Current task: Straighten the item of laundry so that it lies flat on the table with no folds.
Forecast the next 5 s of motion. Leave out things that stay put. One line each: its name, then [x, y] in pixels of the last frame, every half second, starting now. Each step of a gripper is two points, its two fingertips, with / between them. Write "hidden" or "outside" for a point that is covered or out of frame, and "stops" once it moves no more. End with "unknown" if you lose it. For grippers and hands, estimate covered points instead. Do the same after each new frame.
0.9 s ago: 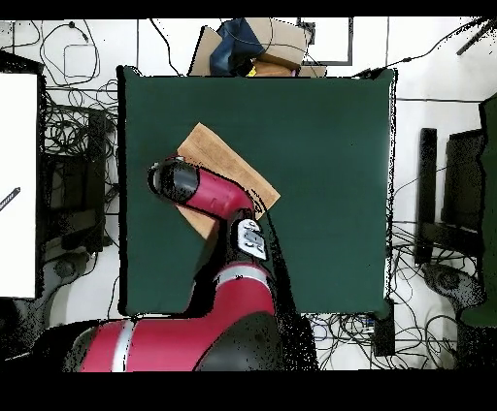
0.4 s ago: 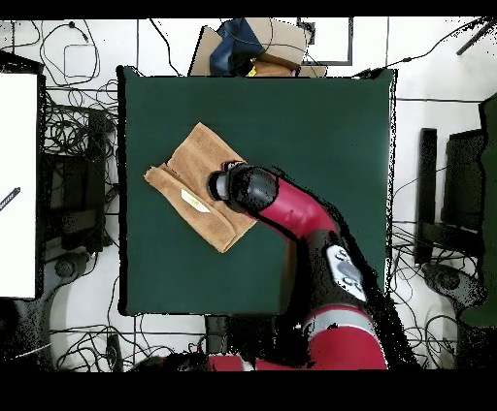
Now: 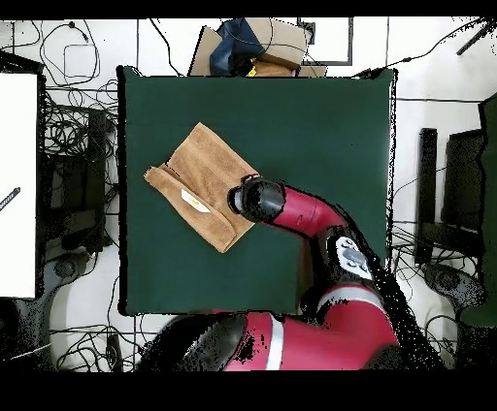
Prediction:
gripper: [252, 188]/[256, 202] [251, 189]/[256, 202] [253, 188]/[259, 200] [254, 186]/[262, 197] [254, 186]/[264, 195] stops

